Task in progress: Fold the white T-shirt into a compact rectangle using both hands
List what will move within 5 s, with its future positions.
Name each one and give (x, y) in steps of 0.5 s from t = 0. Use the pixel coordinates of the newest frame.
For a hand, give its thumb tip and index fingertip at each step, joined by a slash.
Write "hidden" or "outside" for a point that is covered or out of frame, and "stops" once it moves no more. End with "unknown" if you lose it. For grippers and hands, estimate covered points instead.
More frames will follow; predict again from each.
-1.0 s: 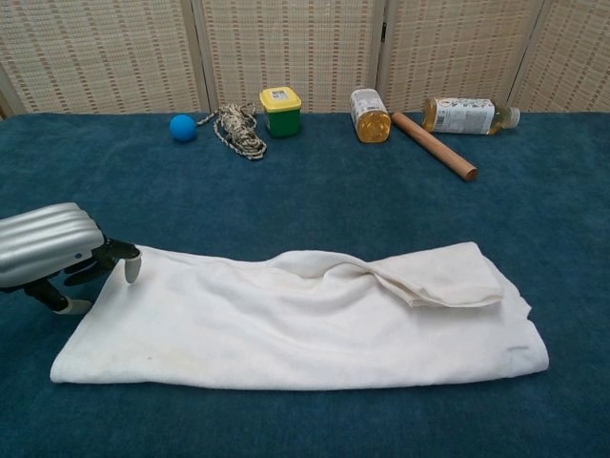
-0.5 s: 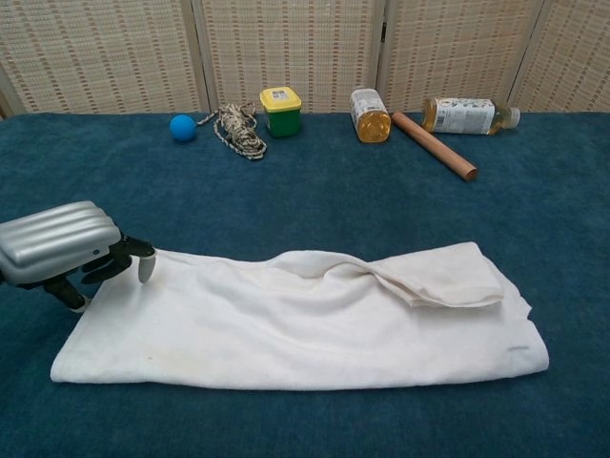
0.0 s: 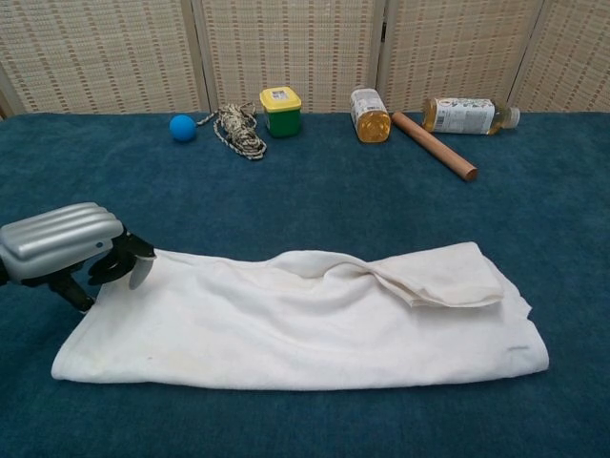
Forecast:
white T-shirt: (305, 320) (306, 319) (307, 319) (300, 314) (218, 311) (208, 310) (230, 302) (266, 304) (290, 308) (300, 310) (308, 312)
five-fingered robot hand: (115, 304)/(132, 287) (123, 293)/(128, 284) (121, 290)/(126, 283) (83, 281)/(88, 273) (10, 277)/(15, 270) (14, 258)/(20, 250) (102, 225)/(110, 218) (210, 224)/(219, 217) (290, 245)/(298, 238) (334, 261)/(342, 252) (367, 271)/(373, 262)

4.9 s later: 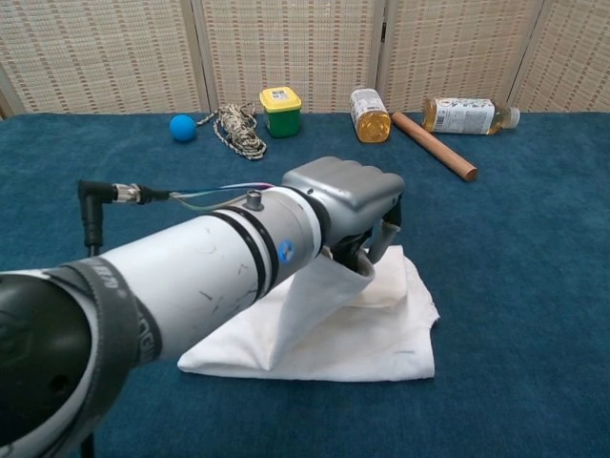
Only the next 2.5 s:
five-fingered robot hand: (365, 270)/(372, 260) (375, 277)/(379, 266) (380, 271)/(432, 190) (343, 241)/(387, 164) (225, 208)/(257, 142) (80, 203)/(106, 129)

